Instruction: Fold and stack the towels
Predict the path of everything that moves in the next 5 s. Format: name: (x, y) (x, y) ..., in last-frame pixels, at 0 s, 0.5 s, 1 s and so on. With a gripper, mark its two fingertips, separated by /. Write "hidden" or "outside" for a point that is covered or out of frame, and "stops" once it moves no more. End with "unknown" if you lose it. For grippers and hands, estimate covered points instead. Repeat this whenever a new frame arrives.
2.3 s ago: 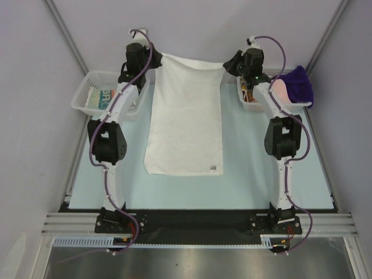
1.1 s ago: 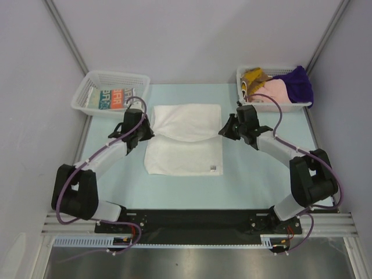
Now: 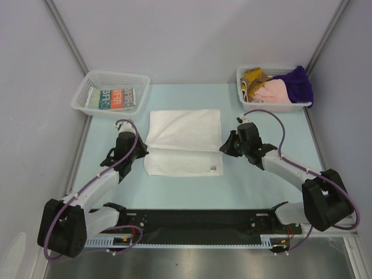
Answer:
robot's left gripper: (145, 146)/(145, 146) (146, 154)/(149, 153) (141, 160)/(146, 157) (142, 161)/(147, 157) (148, 165)/(152, 159) (145, 162)/(149, 157) (143, 160)/(147, 155) (142, 159)/(146, 153) (144, 158)/(146, 156) (143, 160)/(147, 154) (145, 160)/(150, 153)
robot's right gripper: (221, 149)/(221, 149) (219, 153)/(219, 153) (217, 154)/(217, 154) stops

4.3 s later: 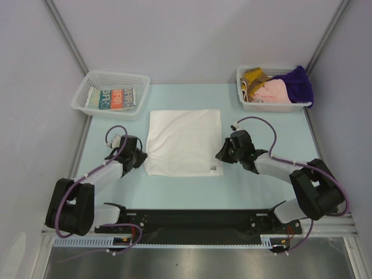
white towel: (185, 144) (185, 144) (185, 144) (185, 144) (185, 144) (185, 144) (185, 145) (184, 146) (185, 148) (185, 149) (185, 152)
robot's left gripper: (143, 159)/(146, 156) (145, 160)/(149, 153) (146, 158)/(148, 155) (143, 159)/(146, 155) (143, 159)/(145, 155) (143, 156)/(143, 156) (141, 150)/(141, 150) (143, 157)/(143, 157) stops
robot's right gripper: (217, 156)/(217, 156) (217, 156)/(217, 156) (217, 157)/(217, 157) (218, 157)/(218, 157) (218, 157)/(218, 157) (219, 156)/(219, 156) (221, 156)/(221, 156) (223, 159)/(223, 159) (226, 160)/(226, 160) stops

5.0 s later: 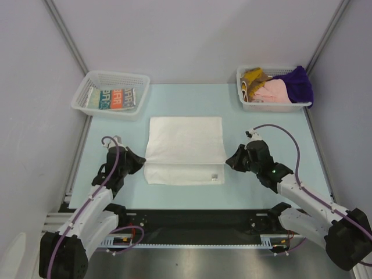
robot's left gripper: (143, 160)/(143, 160) (142, 152)/(142, 152) (143, 161)/(143, 161) (146, 169)/(146, 169) (146, 173)/(146, 173) (145, 158)/(145, 158) (143, 132)/(143, 132) (144, 141)/(144, 141) (145, 149)/(145, 149) (144, 141)/(144, 141) (145, 166)/(145, 166)
robot's right gripper: (228, 161)/(228, 161) (229, 157)/(229, 157) (229, 166)/(229, 166) (229, 174)/(229, 174) (226, 182)/(226, 182) (228, 161)/(228, 161) (233, 135)/(233, 135) (234, 153)/(234, 153) (231, 164)/(231, 164) (232, 159)/(232, 159) (228, 178)/(228, 178)

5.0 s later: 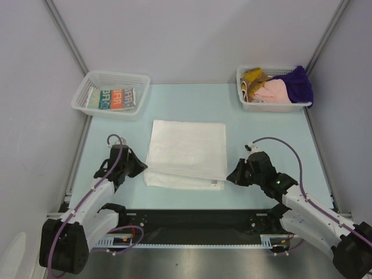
robot's left gripper: (145, 166)/(145, 166) (144, 168)/(144, 168) (143, 168)/(144, 168) (136, 176)/(145, 168) (138, 178)/(148, 170) (142, 172)/(151, 167) (148, 168)/(156, 166) (149, 177)/(157, 174) (155, 179)/(164, 177) (158, 179)/(164, 178) (162, 175)/(162, 175)
robot's right gripper: (228, 178)/(228, 178) (225, 183)/(225, 183) (225, 184)/(225, 184) (225, 188)/(232, 189) (221, 185)/(232, 186) (220, 177)/(220, 177) (229, 169)/(234, 170) (208, 170)/(215, 168) (198, 180)/(202, 179) (202, 182)/(205, 181) (180, 196)/(184, 192)

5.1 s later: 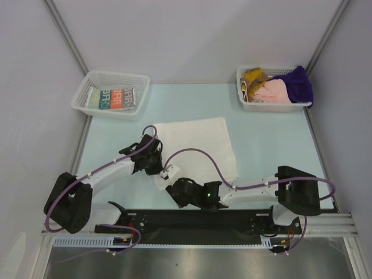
robot's left gripper: (164, 172)/(164, 172) (168, 167)/(168, 167) stops
robot's right gripper: (173, 197)/(178, 193) (157, 196)/(161, 189) (157, 189)/(162, 184) (160, 188)/(161, 186) (165, 177)/(165, 177) (162, 182)/(165, 179) (161, 188)/(163, 186) (158, 191)/(162, 187) (162, 183)/(166, 180) (159, 187)/(162, 184) (169, 179)/(169, 179)

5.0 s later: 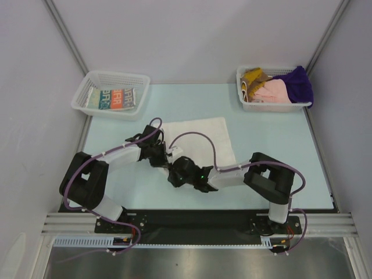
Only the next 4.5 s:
robot's left gripper: (169, 166)/(169, 166) (163, 164)/(174, 162) (155, 160)/(164, 158) (157, 176)/(159, 175) (161, 177)/(163, 177) (163, 173)/(165, 172) (165, 171)/(167, 171) (161, 170)/(163, 170) (153, 172)/(156, 171) (152, 170)/(155, 169)
robot's right gripper: (169, 179)/(169, 179) (167, 178)/(167, 178) (165, 176)/(166, 176) (166, 175)/(167, 175) (167, 175)/(168, 176) (167, 172)/(169, 172) (174, 172)/(176, 172) (162, 182)/(164, 181) (157, 191)/(163, 187) (162, 181)/(162, 181)

